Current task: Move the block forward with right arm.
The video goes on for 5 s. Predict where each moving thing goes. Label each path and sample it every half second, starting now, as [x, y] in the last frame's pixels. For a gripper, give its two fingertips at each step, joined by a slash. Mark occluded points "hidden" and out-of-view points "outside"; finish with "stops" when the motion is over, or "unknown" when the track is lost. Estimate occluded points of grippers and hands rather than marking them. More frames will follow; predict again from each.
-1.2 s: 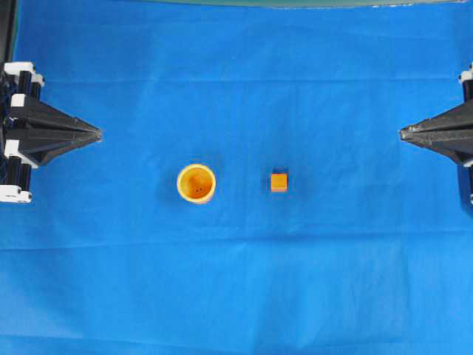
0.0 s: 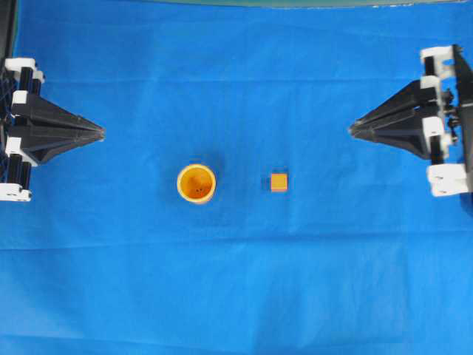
small orange block: [279, 182] [279, 182] [279, 182] [279, 182] [279, 182] [279, 182] [279, 183] [289, 178] [303, 178] [315, 186] hidden
robot's right gripper: [337, 145]/[337, 127] [311, 177]/[317, 131] [273, 184]/[279, 140] [262, 194]/[267, 153] [258, 207]/[261, 167] [257, 209]/[260, 168] [261, 209]/[263, 173] [267, 202]/[269, 170] [280, 194]/[283, 158] [290, 206]/[292, 166] [303, 257]/[300, 213]

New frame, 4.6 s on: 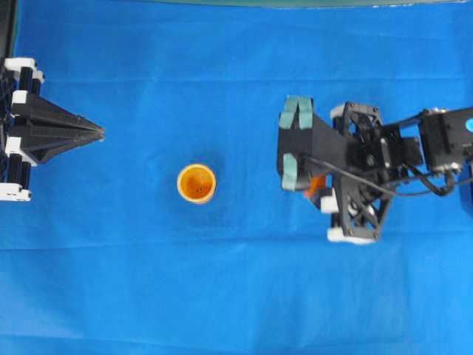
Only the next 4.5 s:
robot's right gripper: [293, 214]/[294, 174] [305, 268]/[303, 225] [318, 331]/[311, 284] outside/[301, 337] outside outside outside stops

